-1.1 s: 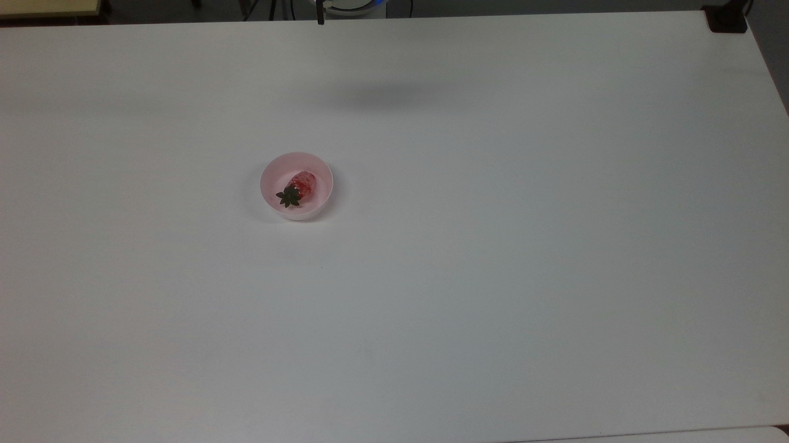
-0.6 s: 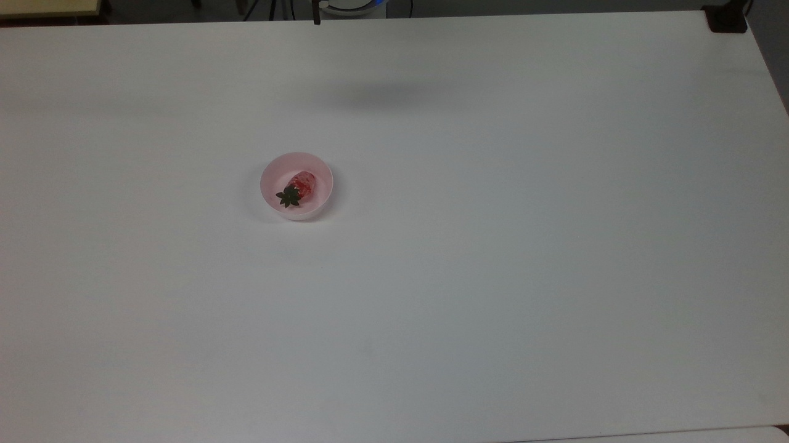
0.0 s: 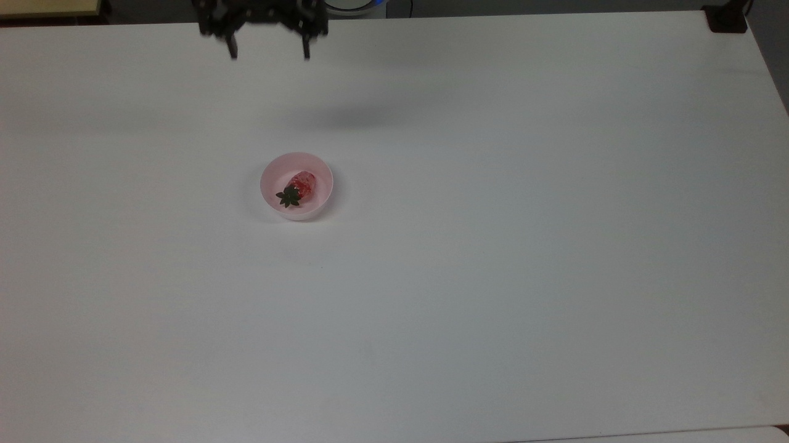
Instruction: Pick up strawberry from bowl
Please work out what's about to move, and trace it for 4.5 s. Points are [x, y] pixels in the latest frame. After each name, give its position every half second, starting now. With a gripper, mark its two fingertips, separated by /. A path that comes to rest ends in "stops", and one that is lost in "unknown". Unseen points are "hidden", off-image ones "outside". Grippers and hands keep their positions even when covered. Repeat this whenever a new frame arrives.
red strawberry: [297, 190] [297, 190] [298, 189] [300, 183] [304, 182] [294, 168] [243, 115] [213, 115] [230, 125] [234, 124]
pink bowl: [297, 186] [297, 186] [298, 184] [312, 178] [319, 177] stops
gripper: [238, 61]/[303, 62] [249, 151]/[296, 163] [267, 178]/[305, 189] [281, 183]/[319, 193] [293, 187]/[314, 192] [292, 179]/[314, 183] [223, 112]/[247, 114] [210, 127]/[232, 127] [209, 127]/[248, 129] [208, 35]/[269, 48]

